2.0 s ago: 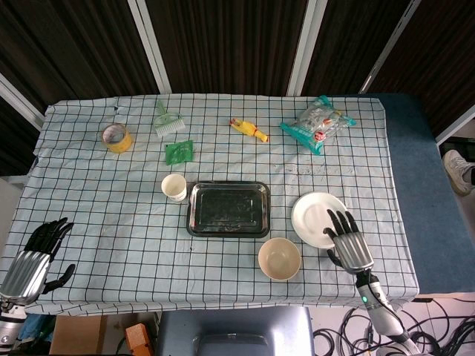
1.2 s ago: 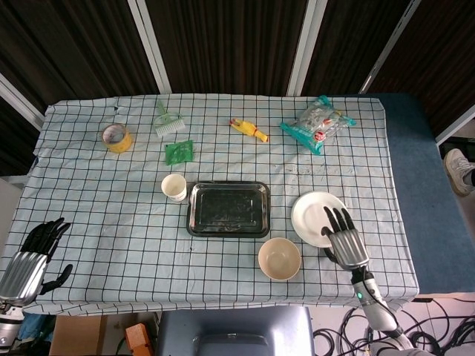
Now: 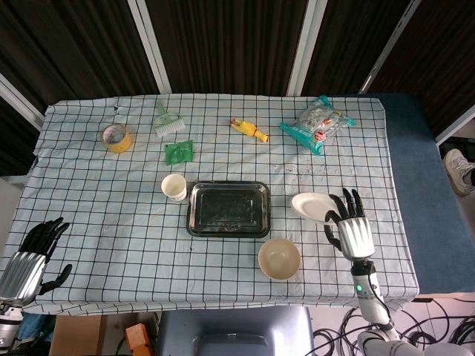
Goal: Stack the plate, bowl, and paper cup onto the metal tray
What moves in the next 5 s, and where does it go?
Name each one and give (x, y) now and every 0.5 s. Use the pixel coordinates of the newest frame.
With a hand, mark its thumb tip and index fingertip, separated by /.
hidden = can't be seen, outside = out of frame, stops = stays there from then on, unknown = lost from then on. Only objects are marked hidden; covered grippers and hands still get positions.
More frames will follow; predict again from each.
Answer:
white plate: (319, 208) (321, 195) (282, 181) (245, 187) (231, 197) (225, 203) (225, 206) stops
right robot hand: (327, 225)/(327, 221) (329, 207)/(329, 203) (289, 195)/(289, 189) (249, 202)/(245, 191) (230, 216)/(224, 205) (225, 223)/(217, 212) (224, 227)/(210, 209) (226, 229)/(208, 207) (238, 235)/(215, 205) (261, 261)/(236, 230) (283, 283)/(266, 261)

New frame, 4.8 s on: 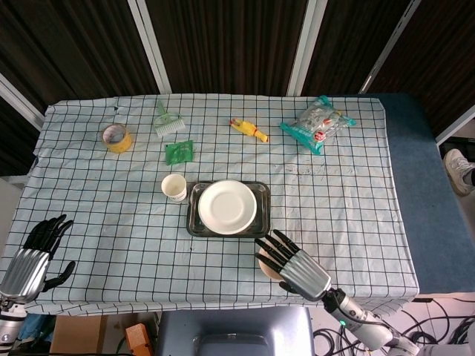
beige bowl: (279, 259) (279, 259) (278, 254) (277, 249) (261, 219) (235, 204) (229, 202) stops
left robot hand: (73, 262)/(73, 221) (72, 262)/(71, 220) (71, 262)/(70, 220) (71, 262)/(70, 220) (73, 262)/(72, 220) (71, 262)/(70, 220) (71, 262)/(70, 220) (71, 262)/(70, 220) (71, 261)/(70, 220) (96, 244)/(99, 206) (136, 218)/(143, 193)
right robot hand: (280, 283)/(256, 255) (289, 283)/(280, 270) (287, 275)/(283, 268) (286, 271)/(282, 265) (269, 241)/(265, 234) (242, 223)/(237, 215) (234, 221)/(229, 212) (235, 219)/(229, 208) (243, 224)/(230, 201) (318, 252)/(311, 219) (364, 263)/(364, 226)

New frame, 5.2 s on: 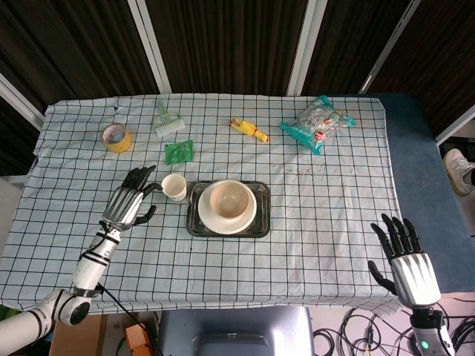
white paper cup: (174, 188) (174, 188) (176, 184) (185, 186) (198, 199) (211, 200) (224, 201) (227, 199) stops
left robot hand: (154, 206)/(162, 189) (168, 200)/(173, 187) (170, 199)/(172, 191) (178, 201)/(178, 196) (186, 213)/(189, 208) (203, 214)/(205, 210) (215, 210)/(216, 207) (218, 206)/(220, 202) (219, 201)/(222, 191) (187, 214)/(197, 179) (99, 257)/(103, 217)
right robot hand: (370, 262)/(372, 224) (371, 264)/(373, 226) (373, 264)/(374, 226) (372, 265)/(373, 226) (370, 268)/(372, 228) (370, 268)/(372, 229) (372, 268)/(373, 228) (373, 268)/(375, 228) (374, 269)/(376, 228) (376, 269)/(378, 227) (381, 268)/(384, 226)

